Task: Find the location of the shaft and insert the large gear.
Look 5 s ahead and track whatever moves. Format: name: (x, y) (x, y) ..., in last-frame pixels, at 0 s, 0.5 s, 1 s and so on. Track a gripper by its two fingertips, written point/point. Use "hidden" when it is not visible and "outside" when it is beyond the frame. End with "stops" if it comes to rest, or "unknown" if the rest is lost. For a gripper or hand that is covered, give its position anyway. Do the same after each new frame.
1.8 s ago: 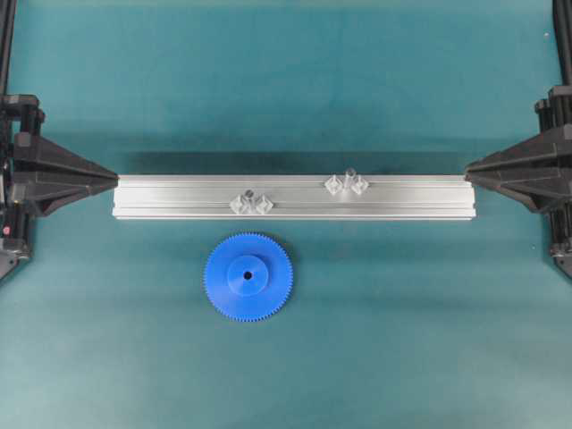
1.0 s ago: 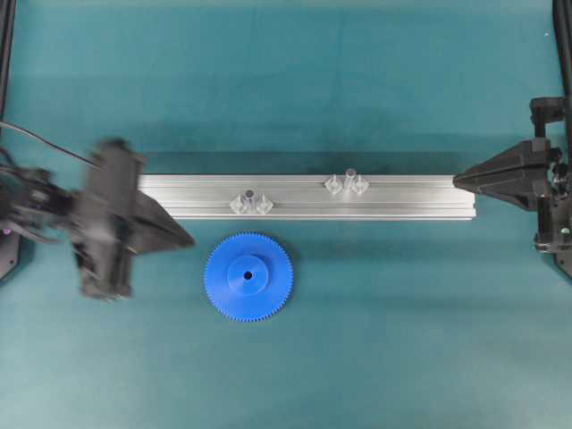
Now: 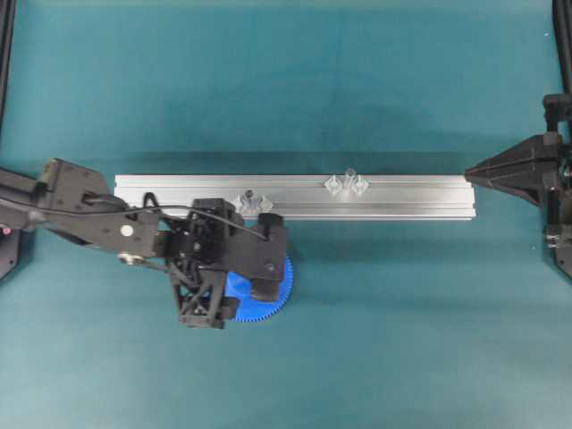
large blue gear: (248, 277) (248, 277) (248, 277) (250, 279) (275, 280) (323, 228) (351, 194) (358, 189) (358, 181) (363, 179) (342, 180)
left gripper: (246, 251)/(238, 299) (250, 256)/(243, 296) (251, 256)/(244, 296) (253, 258)/(246, 297) (277, 259)/(270, 299) (325, 207)/(317, 247) (354, 172)/(347, 212) (360, 167)/(354, 207) (359, 158)/(353, 198) (363, 156)/(357, 196) (344, 158)/(338, 198)
right gripper: (465, 172)/(465, 177) (469, 173)/(469, 178) (472, 173)/(472, 178) (473, 174)/(473, 179) (476, 174)/(476, 180) (480, 174)/(480, 180) (485, 174)/(485, 179) stops

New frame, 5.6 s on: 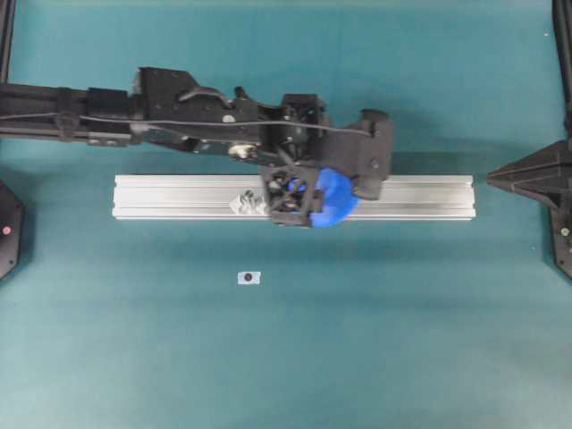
large blue gear: (318, 182) (334, 178) (350, 174) stops
left gripper: (321, 161)/(316, 201) (337, 156)/(332, 197) (353, 152)/(349, 192) (357, 153)/(352, 193) (357, 153)/(352, 193) (356, 153)/(350, 193) (356, 151)/(350, 191) stops

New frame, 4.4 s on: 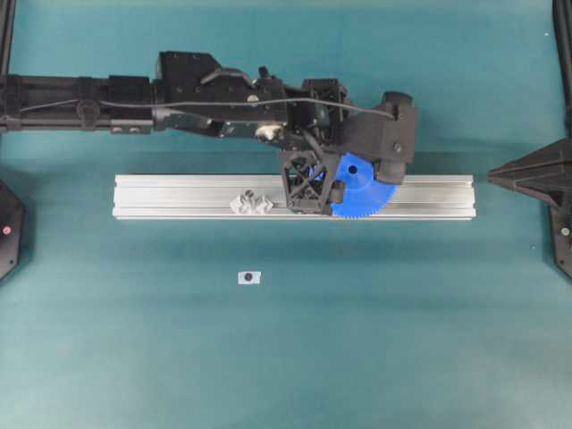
left gripper: (354, 149)/(349, 190) (355, 147)/(350, 188) (354, 149)/(350, 191) (354, 151)/(349, 194) (355, 149)/(350, 197) (354, 146)/(353, 198) (335, 142)/(337, 193) (300, 148)/(305, 200) (256, 157)/(259, 208) (230, 162)/(233, 212) (226, 166)/(228, 216)

